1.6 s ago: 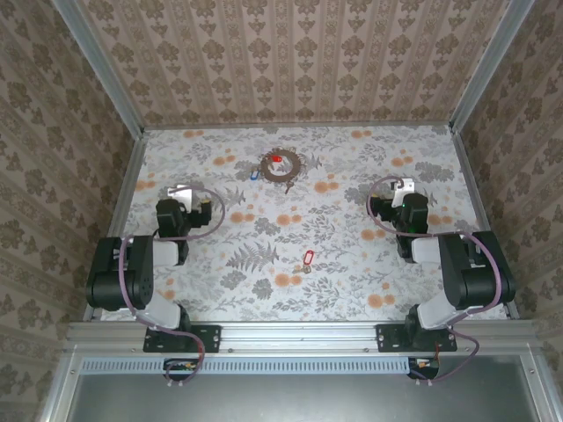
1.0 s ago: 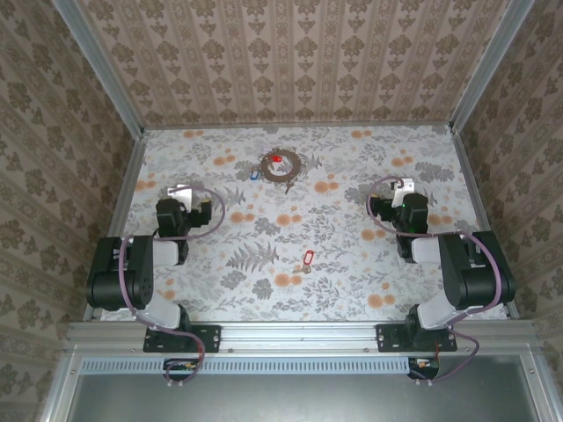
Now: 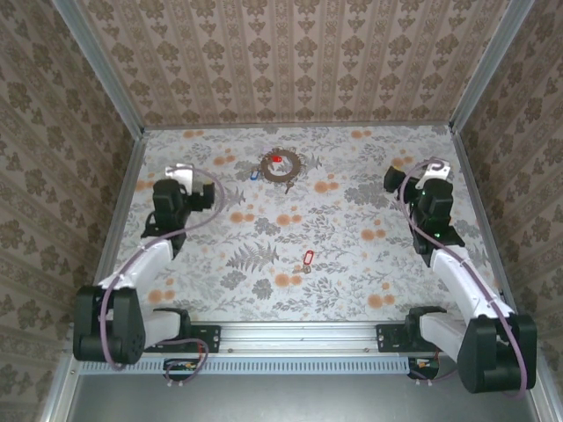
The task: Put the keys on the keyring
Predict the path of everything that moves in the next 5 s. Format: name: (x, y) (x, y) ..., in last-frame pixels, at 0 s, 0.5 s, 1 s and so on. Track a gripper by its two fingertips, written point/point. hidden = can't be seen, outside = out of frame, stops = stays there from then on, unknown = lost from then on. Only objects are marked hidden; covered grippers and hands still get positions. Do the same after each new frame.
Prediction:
large metal keyring disc with tagged keys: (281, 165) (281, 165) (281, 165) (282, 168) (284, 172) (287, 185) (291, 200) (295, 215) stops
robot's left gripper: (173, 181)/(206, 183) (190, 228)/(220, 220) (211, 215)/(242, 214) (212, 215)/(243, 214) (213, 215)/(243, 214) (213, 214)/(243, 213) (213, 215)/(244, 214) (216, 216)/(246, 216) stops
robot's right gripper: (396, 168)/(427, 177) (323, 201)/(345, 200) (293, 175)/(313, 179) (290, 168)/(313, 171) (294, 174)/(316, 177) (303, 209)/(327, 208) (298, 227)/(319, 221) (300, 230)/(318, 222) (299, 253)/(312, 248) (310, 257)/(321, 256) (306, 267)/(315, 266)

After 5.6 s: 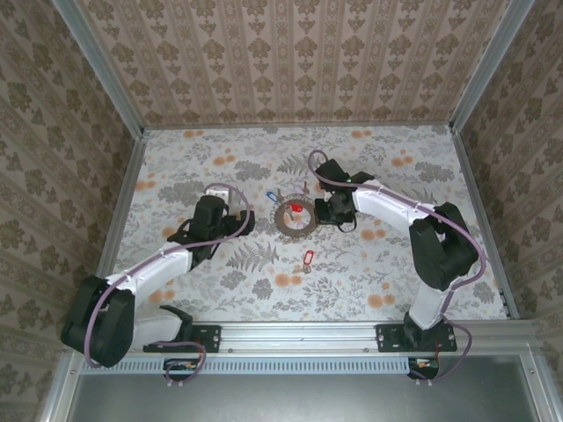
robot's left gripper: (218, 214)/(248, 214) (218, 214)/(247, 214) (215, 214)/(244, 213) (215, 214)/(244, 214) (214, 215)/(243, 214) (213, 216)/(242, 214) (211, 217)/(239, 214) stops
robot's right gripper: (320, 222)/(326, 222) (315, 227)/(324, 224) (310, 229)/(316, 227) (312, 232)/(318, 230) (313, 233)/(321, 229) (299, 241)/(305, 234) (304, 238)/(308, 234) (304, 235)/(305, 235) (303, 237)/(307, 233) (303, 245)/(309, 240) (301, 241)/(307, 238)

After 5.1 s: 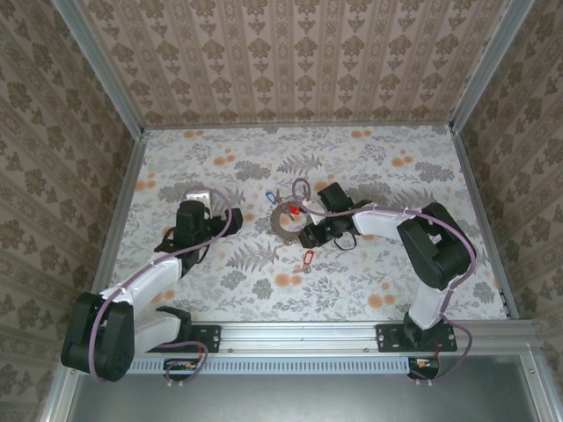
large metal keyring disc with tagged keys: (291, 221) (291, 221) (291, 221) (291, 221) (290, 221) (292, 227) (299, 242) (300, 247) (296, 244) (293, 241) (289, 241)
robot's left gripper: (208, 216)/(236, 212) (208, 217)/(235, 213) (208, 217)/(235, 213) (207, 218)/(235, 213) (207, 218)/(234, 214) (235, 197)/(259, 206) (264, 204)/(273, 220) (287, 216)/(290, 228) (286, 218)/(289, 228) (290, 223)/(291, 230) (287, 232)/(287, 232)
robot's right gripper: (300, 242)/(307, 238) (301, 239)/(307, 235) (297, 237)/(304, 233) (297, 240)/(303, 237) (297, 241)/(300, 240) (294, 226)/(294, 226) (295, 222)/(295, 222) (297, 226)/(297, 225) (291, 223)/(292, 222) (291, 225)/(291, 224) (295, 235)/(296, 228)

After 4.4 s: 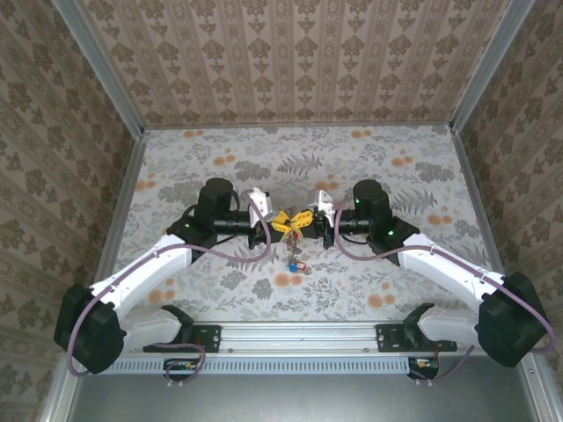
large metal keyring disc with tagged keys: (293, 241) (290, 241) (290, 244) (290, 247) (288, 247) (283, 247) stops
robot's left gripper: (290, 222)/(291, 230) (289, 232)/(289, 232) (286, 231)/(286, 231) (286, 234)/(286, 234) (286, 233)/(286, 233) (278, 221)/(280, 231) (279, 223)/(281, 231) (281, 227)/(281, 227) (277, 225)/(277, 225) (279, 230)/(279, 230) (280, 230)/(280, 230)
robot's right gripper: (291, 225)/(291, 224) (293, 232)/(293, 227) (298, 236)/(298, 230) (295, 235)/(295, 228) (291, 232)/(291, 231) (289, 230)/(289, 230) (287, 225)/(287, 224) (286, 228)/(286, 228) (290, 233)/(291, 225) (287, 235)/(288, 224) (285, 232)/(286, 227)

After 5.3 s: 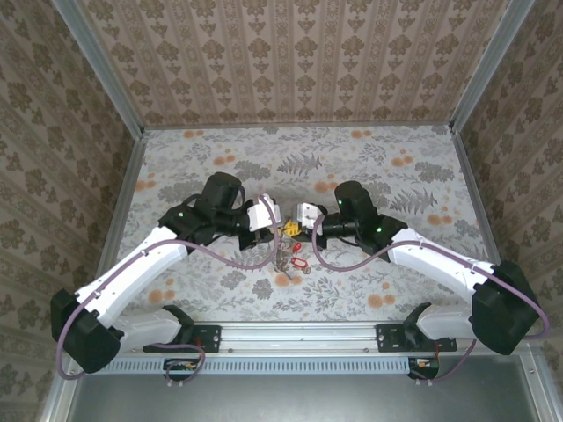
large metal keyring disc with tagged keys: (281, 247) (280, 247) (279, 248) (282, 248) (283, 249) (282, 248) (284, 244) (296, 240) stops
robot's left gripper: (279, 229)/(280, 232) (262, 214)/(266, 230) (272, 218)/(274, 229) (283, 225)/(284, 232) (284, 230)/(284, 233) (286, 233)/(286, 233) (285, 225)/(285, 225) (292, 221)/(292, 221) (294, 218)/(294, 218) (294, 220)/(294, 220) (291, 219)/(291, 226)
robot's right gripper: (285, 231)/(285, 230) (288, 232)/(288, 231) (286, 235)/(286, 234) (287, 234)/(287, 233) (288, 235)/(288, 234) (288, 235)/(288, 234) (297, 231)/(297, 226) (296, 226)/(296, 220) stops

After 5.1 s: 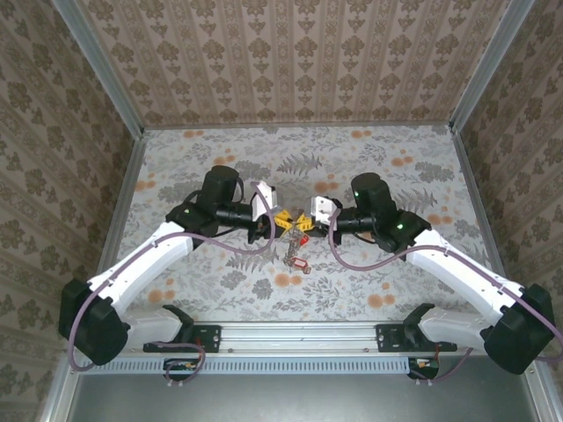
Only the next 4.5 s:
large metal keyring disc with tagged keys: (293, 241) (292, 245) (295, 240) (297, 239) (296, 245) (297, 246) (297, 246) (290, 241) (275, 236) (259, 241)
robot's left gripper: (291, 221)/(292, 227) (291, 230)/(291, 230) (294, 224)/(294, 224) (295, 219)/(296, 221) (295, 226)/(295, 232) (294, 230)/(294, 234) (294, 232)/(294, 232) (292, 228)/(292, 228) (262, 211)/(262, 211) (248, 224)/(248, 224)
robot's right gripper: (297, 226)/(297, 225) (296, 231)/(297, 230) (297, 226)/(298, 220) (298, 222)/(298, 221) (297, 233)/(297, 232) (297, 233)/(297, 232) (297, 232)/(297, 231) (299, 232)/(299, 221) (309, 210)/(316, 201) (308, 261)/(315, 259)

